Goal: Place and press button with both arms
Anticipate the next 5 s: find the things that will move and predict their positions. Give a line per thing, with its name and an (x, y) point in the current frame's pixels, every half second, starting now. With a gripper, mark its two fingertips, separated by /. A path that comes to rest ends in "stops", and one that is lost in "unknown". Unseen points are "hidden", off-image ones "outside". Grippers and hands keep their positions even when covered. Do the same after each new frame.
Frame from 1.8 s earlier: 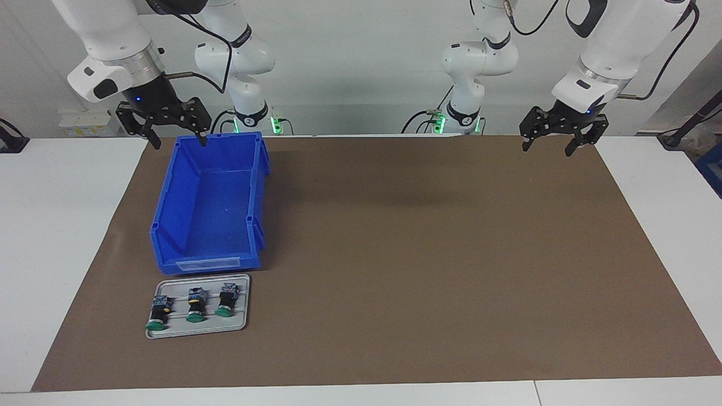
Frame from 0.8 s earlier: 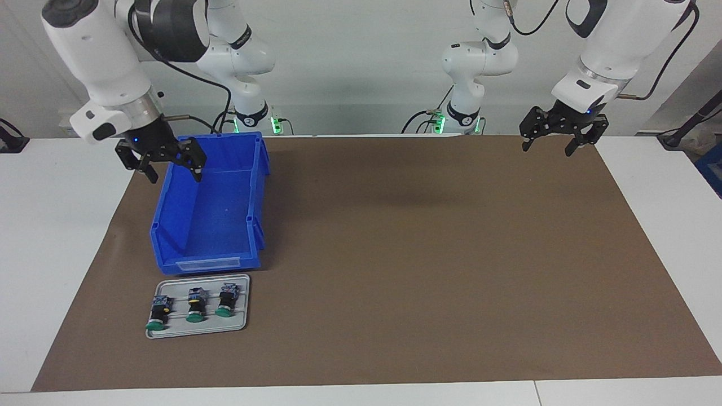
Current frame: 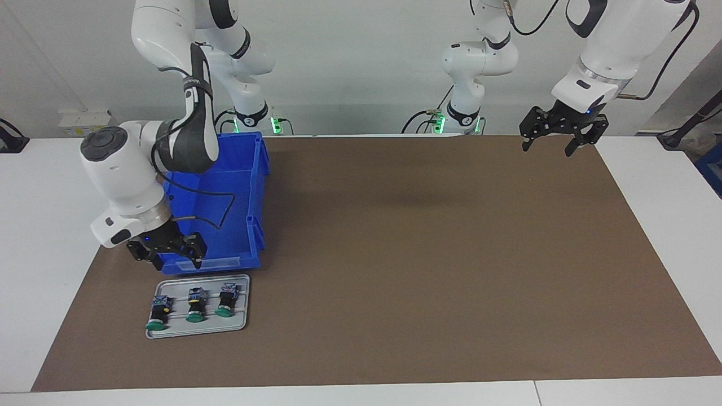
green push button: (196, 304) (196, 304) (196, 304) (196, 305) (195, 305) (211, 293) (238, 272) (284, 251) (332, 237) (355, 238) (360, 243)
robot's right gripper: (162, 267)/(198, 266) (170, 289)/(204, 286) (178, 304)/(208, 300) (186, 304)/(206, 302) (192, 303)/(204, 302) (186, 303)/(200, 301) (217, 273)/(231, 272) (288, 245)/(300, 249) (330, 227)/(338, 235) (358, 234)/(363, 242) (356, 234)/(364, 255)

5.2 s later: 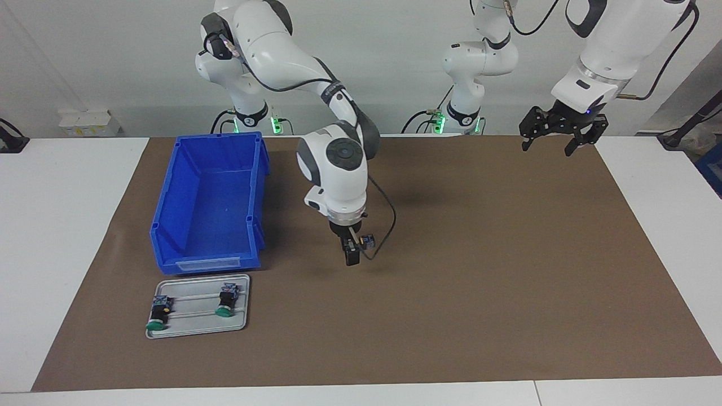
green push button: (360, 244) (360, 244) (360, 244) (360, 244) (360, 244) (360, 244) (360, 244) (360, 244) (363, 247) (373, 248) (414, 241)
robot's left gripper: (528, 147)/(567, 151) (523, 149)/(564, 157) (476, 154)/(509, 174) (416, 182)/(434, 206) (388, 202)/(402, 227) (364, 221)/(376, 245) (351, 228)/(363, 250) (347, 236)/(359, 257) (354, 246)/(359, 255) (364, 247)/(371, 256) (403, 236)/(411, 245)
robot's right gripper: (340, 236)/(349, 263) (255, 212)/(274, 237) (184, 187)/(216, 199) (199, 146)/(234, 153) (178, 153)/(216, 157) (168, 158)/(208, 160) (144, 152)/(187, 152) (146, 157)/(189, 157) (152, 159)/(195, 159) stops

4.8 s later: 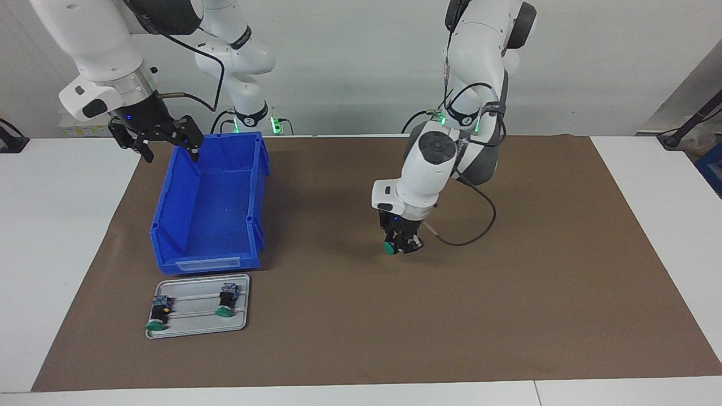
green push button: (397, 245) (439, 235) (441, 230) (442, 225) (441, 221) (434, 221) (430, 219) stops
robot's left gripper: (389, 243)/(397, 252) (429, 231)/(437, 241) (454, 227)/(461, 237) (454, 221)/(461, 231) (436, 219)/(443, 228) (430, 218)/(438, 226) (426, 216)/(434, 224) (427, 216)/(435, 225) (425, 213)/(437, 226) (423, 210)/(433, 223) (434, 205)/(444, 219)

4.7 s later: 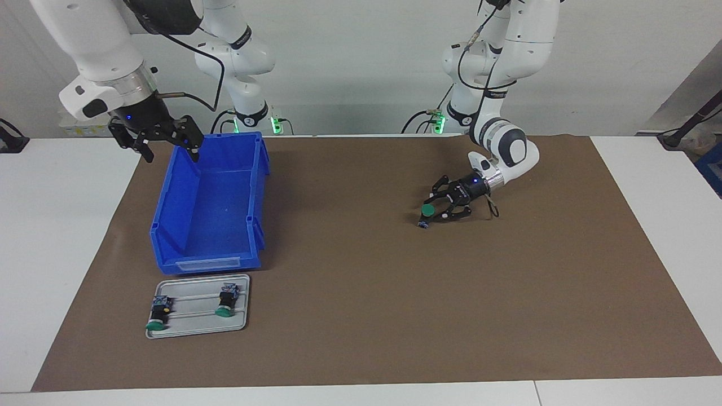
robot's left gripper: (426, 206)/(435, 220) (437, 206)/(447, 221) (456, 199)/(466, 215) (470, 184)/(479, 195) (468, 184)/(470, 185) (449, 191)/(450, 192) (439, 203)/(439, 203) (430, 211)/(430, 211) (429, 213)/(429, 213) (431, 203)/(435, 204) (460, 190)/(491, 196)

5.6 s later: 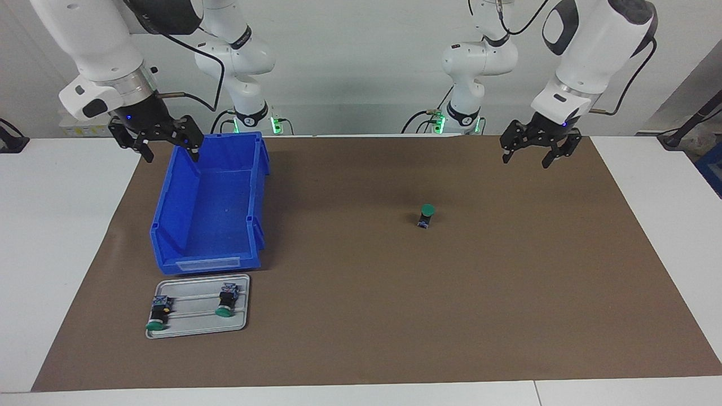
robot's left gripper: (515, 154)/(553, 158) (530, 142)/(571, 146) (522, 142)/(561, 145) stops
robot's right gripper: (153, 159)/(195, 159) (153, 159)/(195, 159) (153, 157)/(195, 157) (178, 156)/(220, 156) (289, 160)/(328, 160) (383, 200)/(417, 200) (411, 213)/(442, 216) (412, 211)/(440, 215) (413, 214)/(435, 218) (416, 216)/(437, 219) (419, 219)/(435, 221)

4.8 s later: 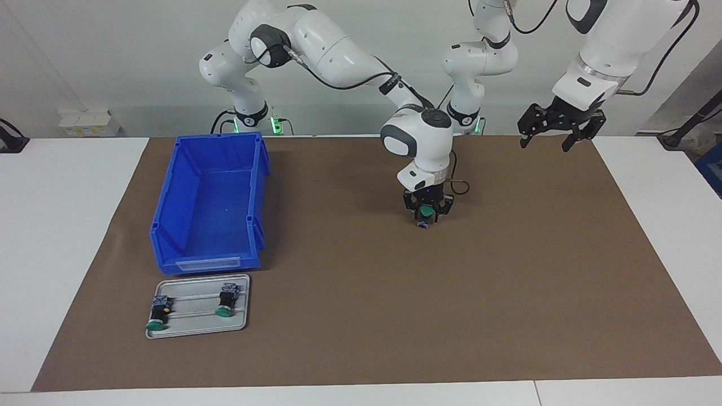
green push button: (425, 217) (425, 219) (425, 219) (418, 225) (386, 235) (322, 228) (255, 212) (231, 214) (218, 222) (217, 231) (220, 239)
robot's right gripper: (417, 218)/(436, 221) (422, 219)/(433, 221) (422, 219)/(433, 222) (414, 228)/(425, 230) (383, 237)/(394, 241) (319, 232)/(332, 236) (258, 212)/(271, 216) (220, 209)/(232, 212) (213, 219)/(225, 222) (221, 237)/(231, 239) (221, 240)/(235, 243)

